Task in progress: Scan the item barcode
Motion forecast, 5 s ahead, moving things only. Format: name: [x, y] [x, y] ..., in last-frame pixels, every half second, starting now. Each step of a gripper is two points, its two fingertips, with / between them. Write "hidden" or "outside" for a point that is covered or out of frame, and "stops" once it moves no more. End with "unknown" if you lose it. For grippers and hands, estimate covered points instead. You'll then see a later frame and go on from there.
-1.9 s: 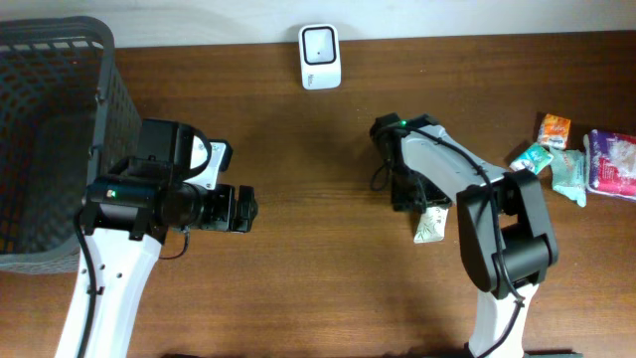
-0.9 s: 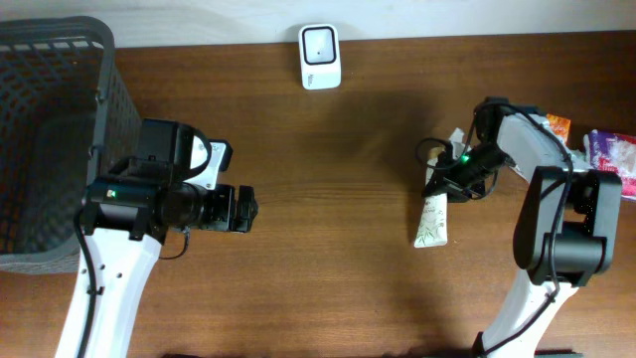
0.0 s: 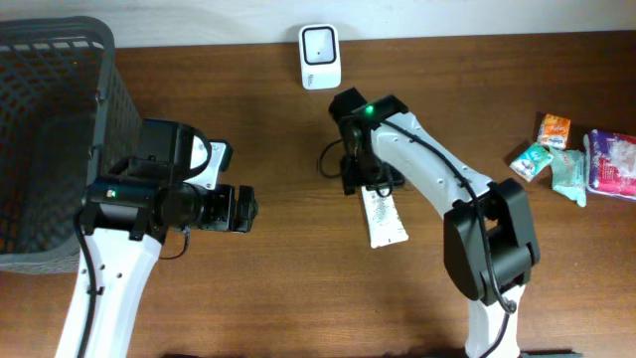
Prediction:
white tube with gold cap: [379, 197] [379, 197] [394, 113] [378, 98] [363, 83] [348, 68] [343, 68] [360, 77] [463, 120] [546, 154] [546, 154]
small teal tissue pack: [532, 160] [532, 160] [532, 160] [532, 160] [532, 160] [532, 160] [532, 160] [530, 160] [522, 160] [511, 158] [507, 156]
small orange pack: [554, 131] [554, 131] [554, 131] [554, 131] [554, 131] [554, 131] [554, 131] [552, 130] [545, 124] [537, 118] [536, 117]
robot's right gripper: [353, 191]/[384, 187] [368, 201]/[382, 200] [389, 109]/[389, 109] [371, 180]/[391, 174] [355, 162]/[378, 160] [346, 67]/[346, 67] [322, 58]/[323, 58] [404, 51]/[404, 51] [568, 133]/[578, 138] [519, 119]/[550, 128] [469, 242]/[530, 245]

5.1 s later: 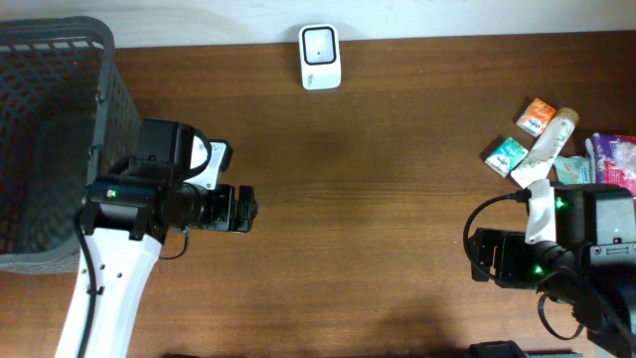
robot's left gripper: [201, 207]/[253, 210] [201, 207]/[253, 210] [201, 207]/[253, 210] [201, 207]/[253, 210] [201, 207]/[253, 210] [201, 207]/[253, 210] [205, 228]/[256, 241] [195, 223]/[246, 237] [160, 228]/[214, 227] [154, 230]/[208, 226] [154, 230]/[208, 226]
robot's right gripper: [469, 243]/[530, 247] [468, 233]/[530, 222] [434, 230]/[486, 216] [451, 214]/[503, 211] [455, 215]/[508, 214] stops

